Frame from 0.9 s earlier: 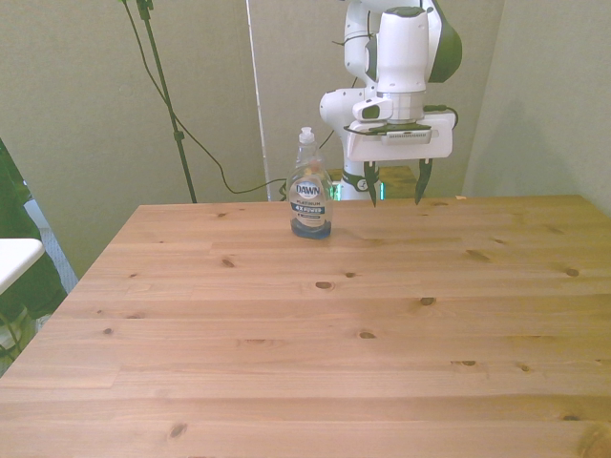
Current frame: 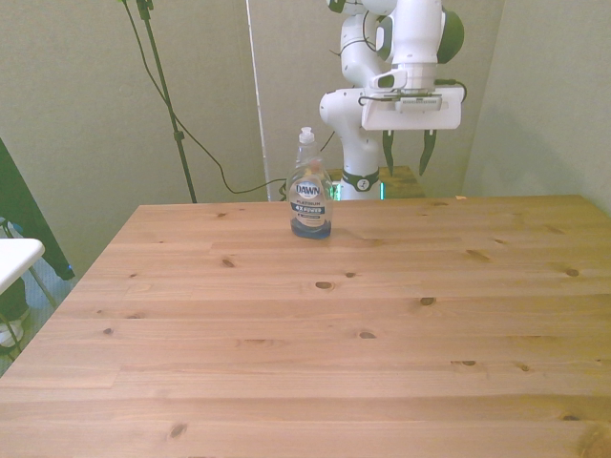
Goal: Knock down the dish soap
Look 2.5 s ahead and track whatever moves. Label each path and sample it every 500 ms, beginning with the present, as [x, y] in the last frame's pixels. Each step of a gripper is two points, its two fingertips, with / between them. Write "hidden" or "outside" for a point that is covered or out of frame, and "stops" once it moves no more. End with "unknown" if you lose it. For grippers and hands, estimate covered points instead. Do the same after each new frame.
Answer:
Dawn dish soap bottle: [310, 191] [310, 191] [310, 191] [300, 218] [290, 245] [284, 261]
robot gripper: [391, 176]/[421, 176] [358, 159]/[374, 159] [325, 143]/[327, 143] [306, 167]/[309, 167] [288, 192]/[291, 192] [277, 206]/[281, 206]

